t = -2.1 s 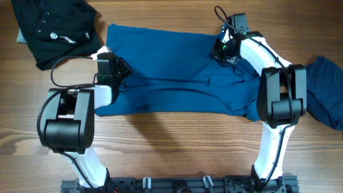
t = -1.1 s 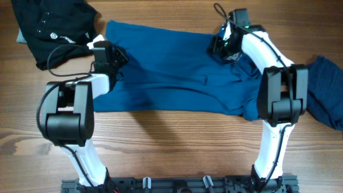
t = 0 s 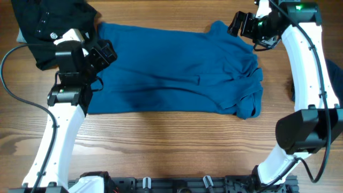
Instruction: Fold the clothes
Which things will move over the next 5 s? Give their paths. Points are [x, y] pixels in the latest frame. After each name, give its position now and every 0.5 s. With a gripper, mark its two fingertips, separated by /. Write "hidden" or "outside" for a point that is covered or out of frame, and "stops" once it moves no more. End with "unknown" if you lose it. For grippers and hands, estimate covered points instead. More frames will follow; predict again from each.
robot's left gripper: [88, 57]/[110, 44] [101, 83]/[122, 70] [118, 96]/[141, 87] [154, 104]/[154, 104] [170, 104]/[170, 104] [172, 99]/[173, 99] [176, 96]/[177, 95] [177, 95]/[178, 94] [165, 100]/[165, 99] [153, 104]/[153, 104] [130, 106]/[147, 99]
robot's right gripper: [229, 32]/[254, 41] [235, 61]/[263, 72] [231, 99]/[259, 110] [225, 118]/[228, 120] [226, 110]/[226, 110] [229, 111]/[229, 111] [239, 112]/[239, 112] [251, 113]/[252, 114] [261, 109]/[264, 111] [267, 110]/[268, 111] [256, 93]/[258, 94]

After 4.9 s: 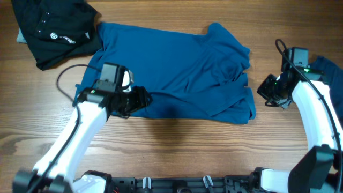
robot's left gripper: [137, 105]/[151, 99] [120, 109]/[122, 109] [112, 108]/[113, 108] [104, 109]/[105, 109] [95, 111]/[96, 110] [94, 115]/[95, 115] [80, 103]/[95, 89] [98, 65]/[120, 54] [100, 43]/[122, 33] [95, 35]/[117, 26] [95, 40]/[115, 31]
robot's right gripper: [265, 96]/[265, 96] [229, 96]/[232, 97] [228, 111]/[230, 112] [229, 114]/[231, 115] [237, 113]/[239, 114] [241, 111]/[243, 112] [235, 84]/[255, 96] [242, 27]/[265, 35] [226, 25]/[246, 32] [219, 28]/[240, 32] [219, 31]/[239, 34]

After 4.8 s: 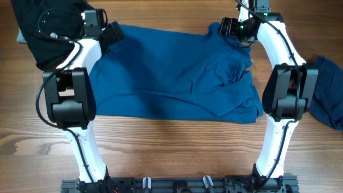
blue shirt: [169, 75] [169, 75] [169, 75] [170, 75] [170, 75] [169, 78] [169, 82] stops
robot's left gripper: [96, 40]/[117, 31] [95, 38]/[114, 29] [100, 38]/[109, 34] [105, 38]/[105, 38] [104, 40]/[104, 40] [101, 40]/[101, 40] [88, 49]/[88, 49] [70, 54]/[73, 52] [68, 55]/[87, 41] [77, 54]/[96, 41] [78, 54]/[95, 42]
robot's right gripper: [219, 31]/[239, 35] [217, 35]/[238, 39] [221, 36]/[234, 38] [228, 41]/[228, 41] [231, 39]/[231, 39] [233, 40]/[234, 40] [238, 48]/[238, 48] [243, 49]/[243, 49] [222, 27]/[243, 31] [206, 44]/[224, 47] [203, 48]/[211, 49]

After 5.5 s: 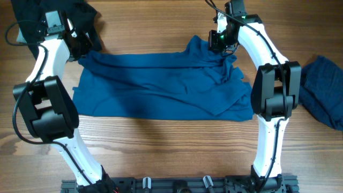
robot's left gripper: [86, 48]/[87, 48] [88, 53]/[88, 53] [88, 54]/[93, 51] [88, 53]/[92, 51] [88, 52]/[92, 51] [90, 50]/[90, 50] [91, 49]/[91, 49] [83, 52]/[83, 52] [84, 57]/[84, 57] [75, 64]/[75, 64] [76, 65]/[76, 65]
robot's right gripper: [210, 48]/[210, 48] [228, 40]/[228, 41] [222, 36]/[236, 40] [216, 47]/[228, 51] [214, 48]/[214, 48] [223, 46]/[223, 46] [230, 41]/[230, 41] [234, 52]/[234, 52] [238, 57]/[238, 57] [242, 61]/[242, 62] [241, 69]/[241, 69]

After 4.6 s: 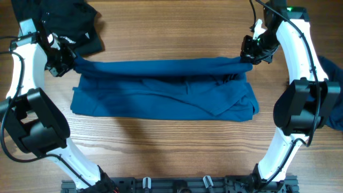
robot's left gripper: [75, 65]/[75, 65] [75, 66]/[75, 66] [73, 70]/[73, 69] [68, 74]/[76, 68] [66, 73]/[76, 65] [88, 40]/[106, 30] [134, 68]/[138, 66] [136, 75]/[137, 75] [126, 75]/[127, 75] [98, 76]/[99, 76] [85, 77]/[87, 76]
robot's right gripper: [242, 63]/[242, 63] [241, 69]/[241, 69] [241, 71]/[241, 71] [243, 75]/[249, 76] [248, 73]/[260, 76] [237, 45]/[251, 48] [214, 66]/[227, 69] [217, 72]/[221, 73] [221, 80]/[224, 81] [229, 85]/[233, 86] [233, 89]/[236, 90]

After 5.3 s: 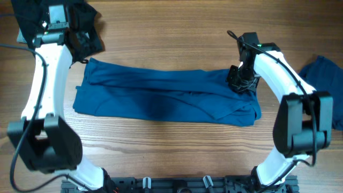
robot's left gripper: [69, 60]/[87, 48] [93, 63]/[116, 50] [110, 75]/[133, 65] [110, 75]/[133, 65] [110, 74]/[133, 63] [110, 74]/[133, 63] [110, 74]/[133, 63] [110, 74]/[133, 63] [88, 79]/[110, 66] [69, 93]/[87, 75] [67, 79]/[88, 68]
robot's right gripper: [233, 88]/[238, 90] [229, 65]/[255, 72] [219, 60]/[241, 65] [217, 69]/[232, 73] [226, 69]/[231, 70] [230, 74]/[236, 75] [232, 85]/[236, 86] [234, 88]/[236, 89] [226, 74]/[248, 82] [204, 85]/[226, 91] [197, 97]/[218, 101]

